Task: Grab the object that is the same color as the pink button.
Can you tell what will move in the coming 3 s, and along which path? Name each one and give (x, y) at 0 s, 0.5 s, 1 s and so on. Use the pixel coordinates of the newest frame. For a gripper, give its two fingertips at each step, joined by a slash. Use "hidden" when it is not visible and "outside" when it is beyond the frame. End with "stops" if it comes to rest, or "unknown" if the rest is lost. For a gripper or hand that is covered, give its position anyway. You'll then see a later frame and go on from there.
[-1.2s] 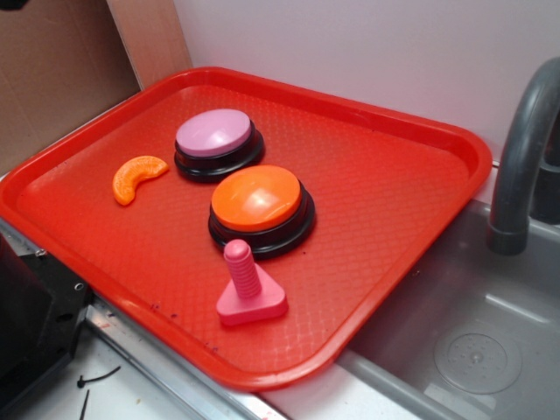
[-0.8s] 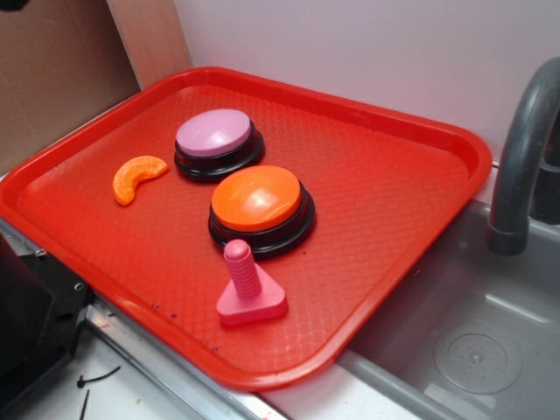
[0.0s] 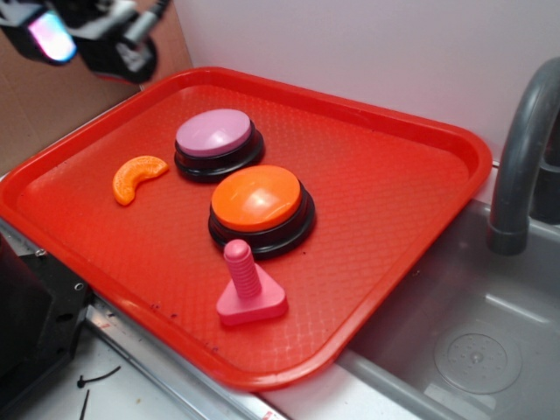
pink toy bolt: (249, 290) (249, 290) (249, 290) (241, 279) (233, 269) (185, 183) (109, 46)
robot's right gripper: (75, 61)/(133, 72) (170, 163)/(238, 180) (224, 241)/(288, 269) (238, 268)/(299, 302) (233, 264)/(267, 280) (202, 171)/(234, 181) (102, 24)/(134, 27)

